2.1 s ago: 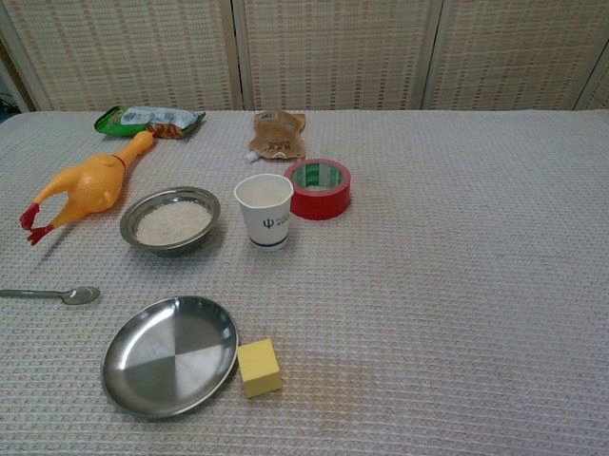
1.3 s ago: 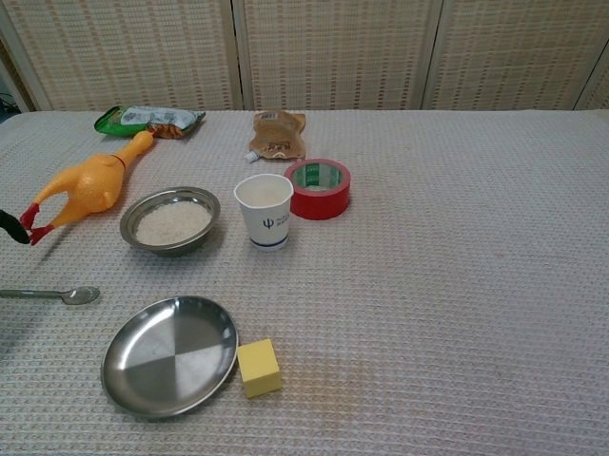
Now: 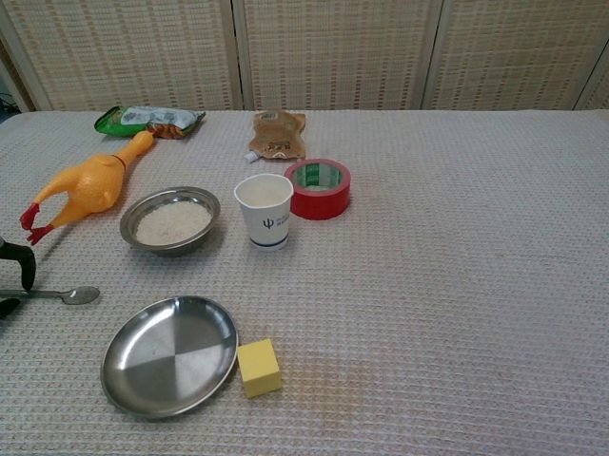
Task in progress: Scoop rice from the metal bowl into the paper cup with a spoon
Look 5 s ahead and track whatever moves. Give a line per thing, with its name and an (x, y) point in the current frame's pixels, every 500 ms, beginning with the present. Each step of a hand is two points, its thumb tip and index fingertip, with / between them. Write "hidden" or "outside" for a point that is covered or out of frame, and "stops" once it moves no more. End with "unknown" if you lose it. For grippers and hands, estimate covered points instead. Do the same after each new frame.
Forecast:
metal spoon: (50, 294) (49, 296) (45, 298) (44, 286) (64, 247) (109, 209) (143, 197) (141, 195) (149, 213) (147, 213) (137, 200)
five-fingered robot hand: (17, 302)/(27, 287) (15, 301)/(20, 290) (13, 302)/(17, 291) (9, 289)/(13, 278) (25, 247)/(31, 235) (69, 204)/(75, 193) (104, 186)/(110, 175) (109, 184)/(117, 174) (117, 203)/(125, 191) (111, 202)/(118, 191) (98, 193)/(103, 183)

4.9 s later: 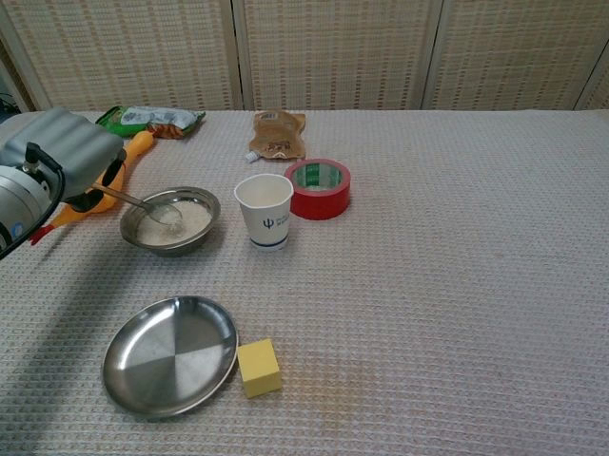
metal spoon: (139, 203) (130, 188) (165, 173) (204, 171) (221, 166) (242, 169) (252, 157) (251, 152) (241, 164) (210, 224) (170, 310)
five-fingered robot hand: (99, 194)/(105, 183) (93, 189)/(97, 180) (128, 175)/(131, 166) (167, 168)/(171, 158) (183, 152)/(188, 142) (208, 147)/(218, 139) (218, 136)/(228, 124) (216, 132)/(225, 121) (201, 148)/(209, 137) (166, 219)/(173, 207) (129, 305)/(137, 294)

